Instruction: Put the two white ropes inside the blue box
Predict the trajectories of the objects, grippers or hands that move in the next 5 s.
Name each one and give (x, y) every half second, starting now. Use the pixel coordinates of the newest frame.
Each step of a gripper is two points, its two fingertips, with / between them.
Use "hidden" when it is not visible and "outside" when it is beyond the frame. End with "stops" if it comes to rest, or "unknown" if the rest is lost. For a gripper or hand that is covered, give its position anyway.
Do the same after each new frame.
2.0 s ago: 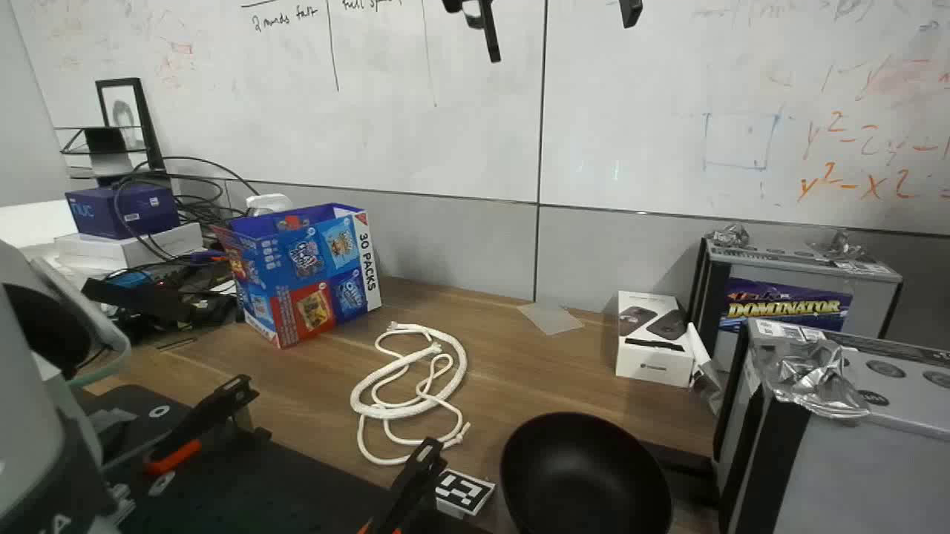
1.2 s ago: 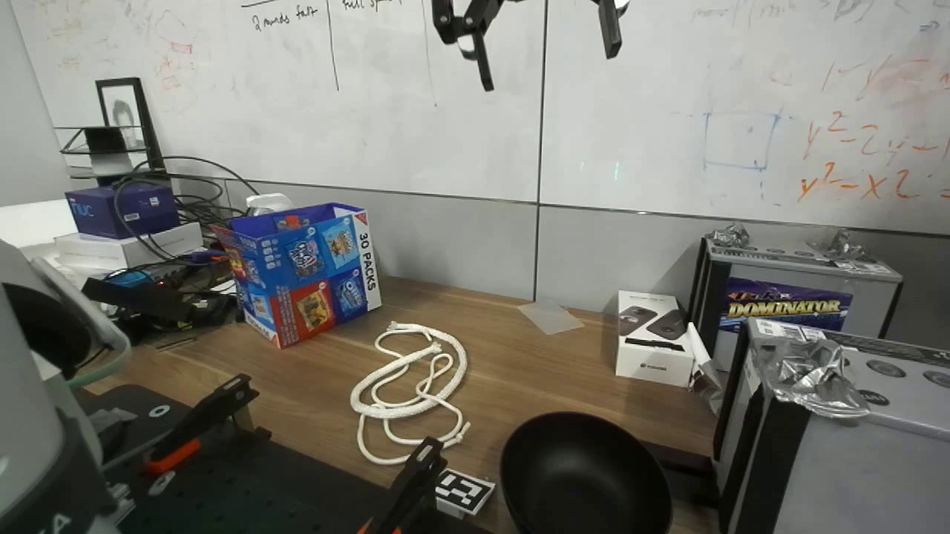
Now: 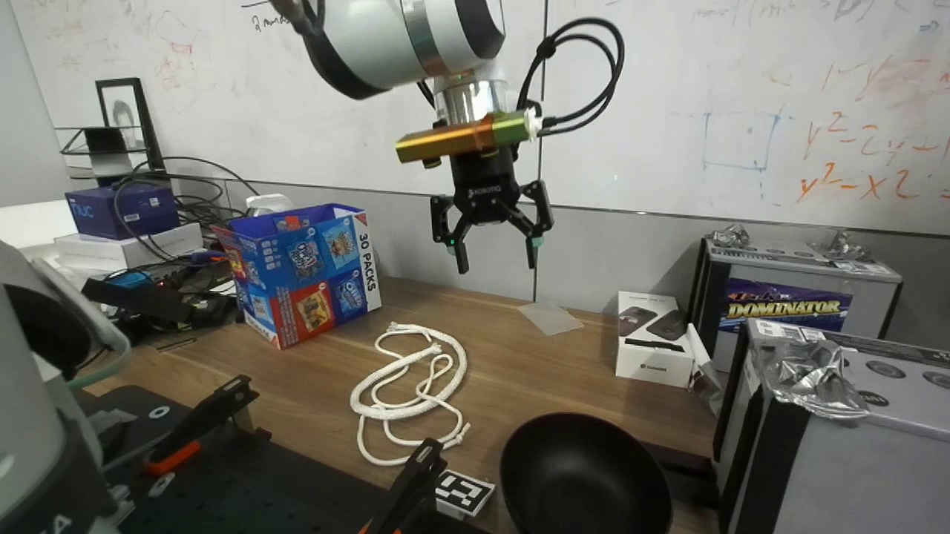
thick white rope: (410, 371) (410, 371) (410, 371) (410, 371) (410, 371) (410, 371) (411, 371) (416, 372) (418, 362) (413, 307) (391, 227)
gripper: (531, 260)/(467, 267) (521, 296)/(465, 299) (503, 329)/(451, 328) (496, 358)/(446, 355) (491, 372)/(442, 367) (494, 378)/(446, 372) (493, 383)/(451, 378) (479, 382)/(463, 380) (469, 360)/(463, 359) (443, 267)/(437, 266) (409, 157)/(402, 157)

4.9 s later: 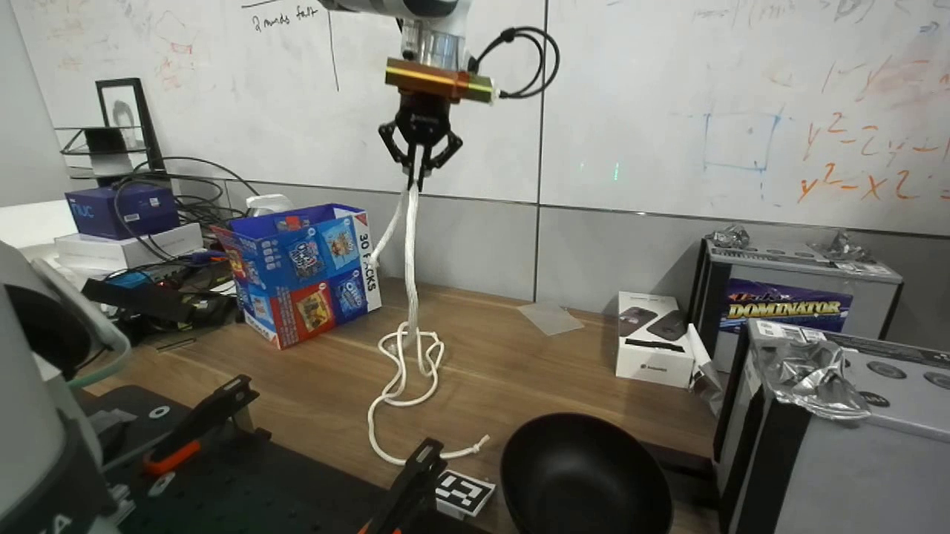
thick white rope: (404, 246) (357, 175) (331, 129) (331, 125) (322, 118) (313, 110) (307, 120) (300, 135) (292, 150) (292, 165) (299, 178)
gripper: (418, 189)/(412, 188) (374, 74)/(367, 74) (339, 28)/(332, 29) (336, 37)/(330, 38) (325, 25)/(320, 26) (317, 12)/(311, 13) (314, 36)/(308, 37) (312, 60)/(306, 61) (309, 80)/(304, 81) (306, 95)/(301, 96) (316, 112)/(311, 112)

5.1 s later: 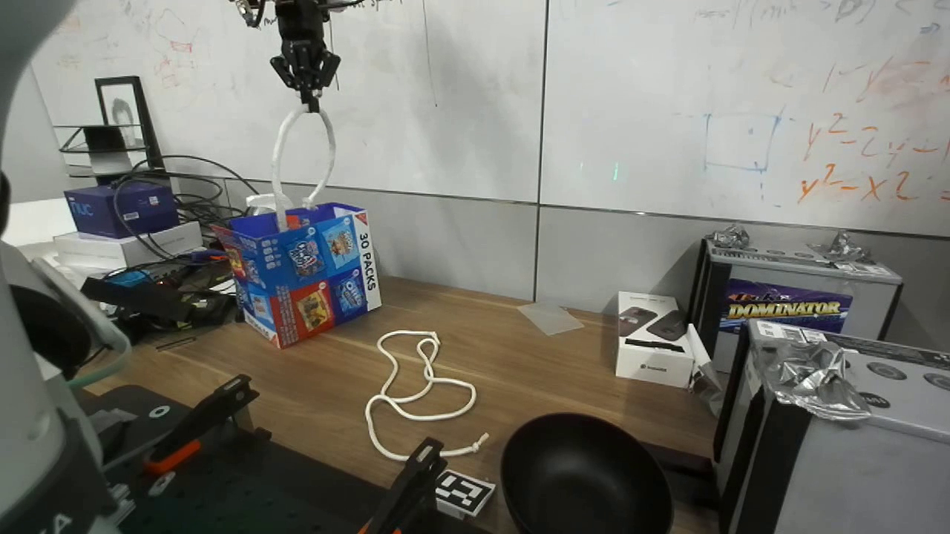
gripper: (317, 113)/(312, 114) (329, 113)/(305, 115) (332, 111)/(289, 119) (370, 107)/(316, 120) (450, 181)/(396, 194) (482, 260)/(427, 269) (471, 308)/(417, 321) (466, 321)/(418, 341) (462, 322)/(418, 340) (458, 345)/(412, 361) (457, 354)/(410, 367)

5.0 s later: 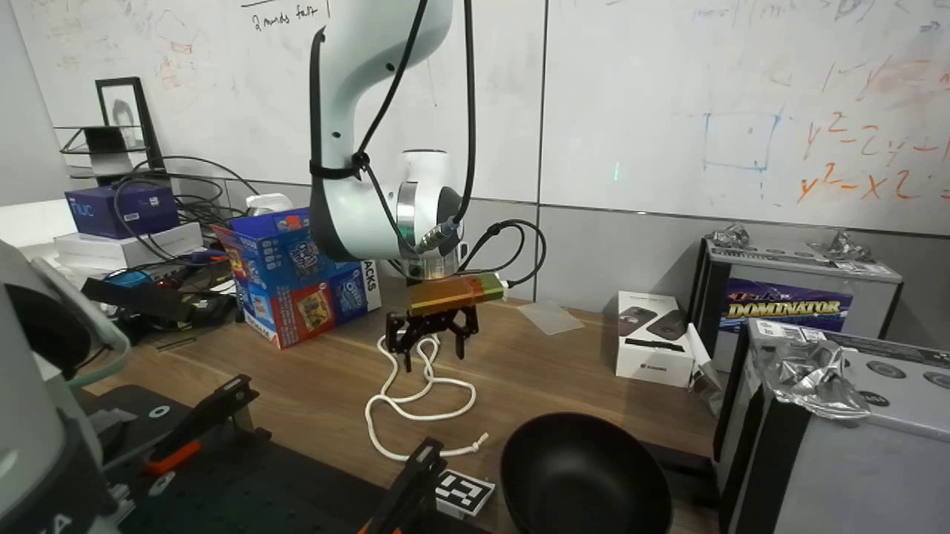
thin white rope: (422, 395) (422, 395) (422, 395) (422, 396) (423, 385) (425, 364) (427, 343) (427, 264) (369, 163) (304, 121) (288, 99)
gripper: (457, 354)/(410, 367) (456, 362)/(408, 373) (458, 366)/(410, 376) (455, 370)/(414, 379) (445, 371)/(432, 374) (450, 348)/(444, 349) (444, 251)/(437, 251) (417, 138)/(411, 139) (360, 33)/(354, 35) outside outside

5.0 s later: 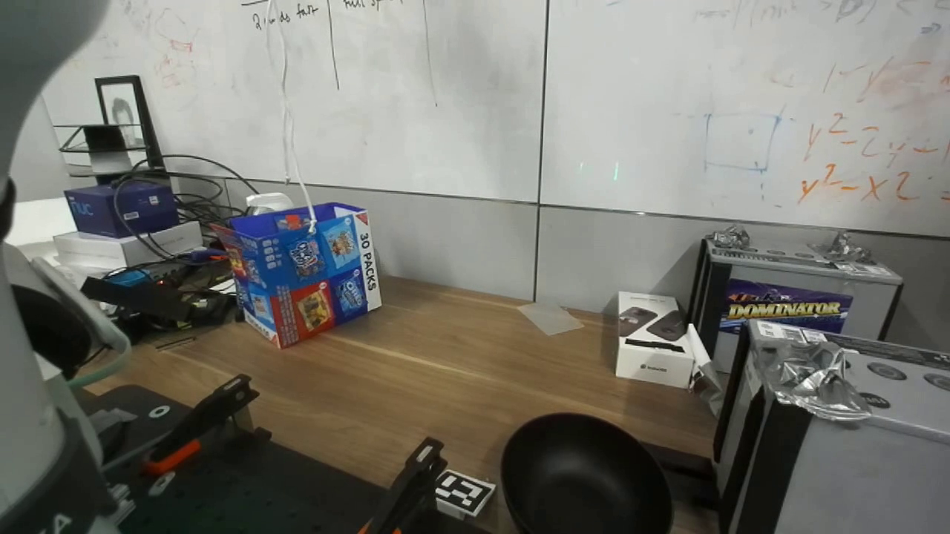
thin white rope: (288, 99) (307, 102) (299, 115) (291, 131) (294, 153) (301, 173) (298, 199) (311, 234) (314, 263) (313, 278) (313, 283)
gripper: outside outside outside outside (278, 28)/(272, 29) (286, 40)/(280, 41) (275, 80)/(268, 80) (286, 140)/(280, 140) (308, 188)/(302, 187) (306, 222)/(300, 220) (303, 227)/(296, 225)

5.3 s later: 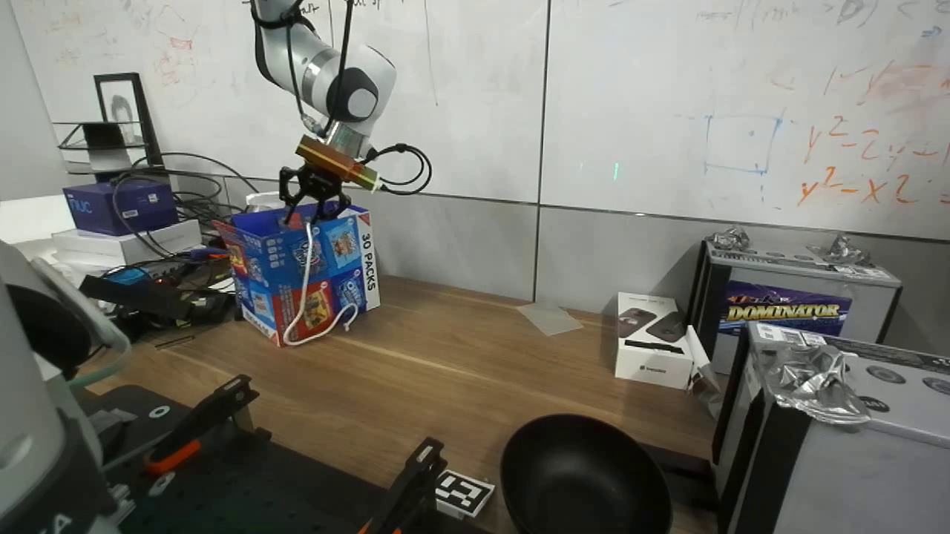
gripper: (309, 232)/(290, 224) (340, 226)/(296, 213) (360, 176)/(306, 168) (390, 186)/(330, 188) (382, 209)/(327, 220) (349, 226)/(295, 237) (335, 232)/(283, 238) (336, 246)/(286, 251) (339, 265)/(291, 269) (332, 275)/(285, 279) (332, 278)/(285, 281)

